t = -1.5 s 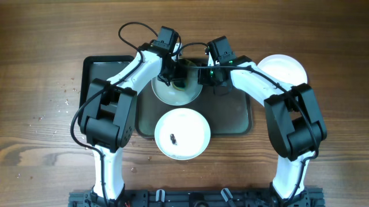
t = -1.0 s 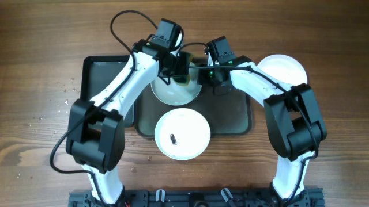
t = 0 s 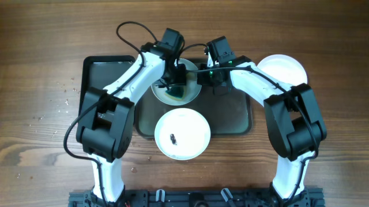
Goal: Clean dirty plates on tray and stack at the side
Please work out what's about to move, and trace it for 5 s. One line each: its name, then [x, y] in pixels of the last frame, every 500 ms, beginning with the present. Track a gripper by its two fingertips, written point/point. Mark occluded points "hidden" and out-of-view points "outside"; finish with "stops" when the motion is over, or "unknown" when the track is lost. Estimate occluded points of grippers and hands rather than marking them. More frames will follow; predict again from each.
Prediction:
green and yellow sponge: [177, 87] [173, 82] [169, 77] [166, 76] [167, 80] [173, 83] [162, 81] [130, 78] [120, 91] [113, 98] [112, 97]
robot's left gripper: [171, 84]/[185, 83] [175, 87]/[184, 87] [172, 81]/[172, 81] [165, 76]/[166, 76] [164, 82]/[164, 82] [179, 85]/[179, 85] [170, 78]/[170, 78] [115, 77]/[115, 77] [112, 97]/[115, 96] [96, 83]/[116, 75] [63, 54]/[96, 40]

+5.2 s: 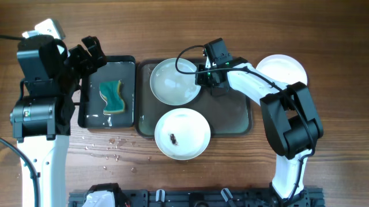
wet white plate: [175, 82] [177, 72] [173, 72] [159, 70] [144, 66] [136, 56] [120, 42] [116, 51] [110, 36] [107, 25] [107, 21]
robot's left gripper: [64, 55]/[96, 40] [67, 64]/[99, 50] stops
robot's right gripper: [199, 80]/[199, 80] [199, 78]/[199, 78] [196, 77]/[196, 77] [187, 69]/[187, 69] [169, 65]/[169, 65] [164, 51]/[165, 51] [146, 38]/[146, 38] [140, 41]/[140, 41] [132, 21]/[132, 21] [128, 12]/[129, 12] [132, 8]/[133, 8]

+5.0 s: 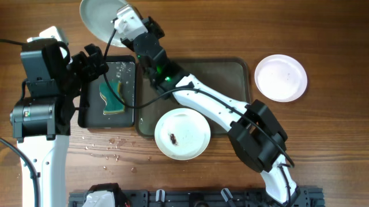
wet white plate: [107, 21] [119, 46] [138, 62] [181, 46] [247, 53] [280, 70] [283, 76] stops
robot's right gripper: [132, 8]/[133, 8] [136, 17]/[137, 17] [151, 56]/[151, 56] [199, 42]/[199, 42] [282, 56]/[282, 57] [307, 87]/[307, 87] [302, 93]/[303, 94] [287, 85]/[303, 99] [267, 80]/[285, 92] [251, 73]/[270, 81] [232, 79]/[248, 87]

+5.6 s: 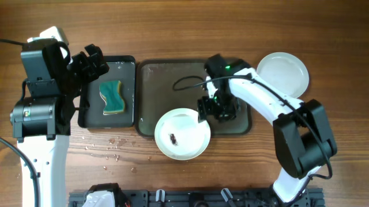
white plate with dark stain: [182, 133] [182, 133] [182, 133] [181, 129] [173, 109] [172, 93] [176, 88] stops
robot's right gripper: [199, 122]/[218, 122] [200, 131]/[210, 129] [204, 129]/[211, 128] [205, 128]/[209, 128] [196, 113]/[196, 113] [199, 89]/[199, 89] [203, 89]/[203, 89] [201, 83]/[213, 84] [204, 65]/[223, 65] [204, 79]/[211, 79] [202, 80]/[209, 79]

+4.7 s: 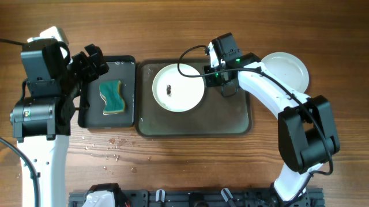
robot's left gripper: [67, 65]/[99, 50] [67, 65]/[99, 50] [67, 65]/[99, 50] [67, 65]/[99, 50] [67, 65]/[99, 50] [67, 65]/[99, 50] [67, 65]/[99, 50] [67, 65]/[99, 50] [70, 70]/[102, 55] [97, 101]/[123, 89] [106, 102]/[124, 95]

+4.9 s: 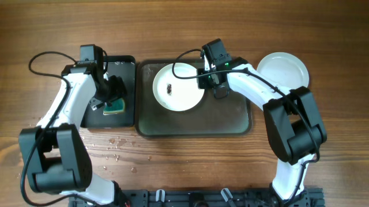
green and yellow sponge: [112, 97] [113, 98] [114, 98] [114, 99] [115, 99] [115, 100] [116, 100] [98, 67] [87, 45] [101, 63] [115, 81]
robot's left gripper: [105, 102]/[124, 94] [106, 95]/[124, 90] [107, 98]/[125, 94] [110, 100]/[123, 97] [114, 98]/[118, 96] [112, 98]/[120, 96] [116, 101]/[116, 101] [85, 52]/[85, 52] [88, 55]/[88, 55] [113, 78]/[113, 78] [117, 85]/[117, 85]

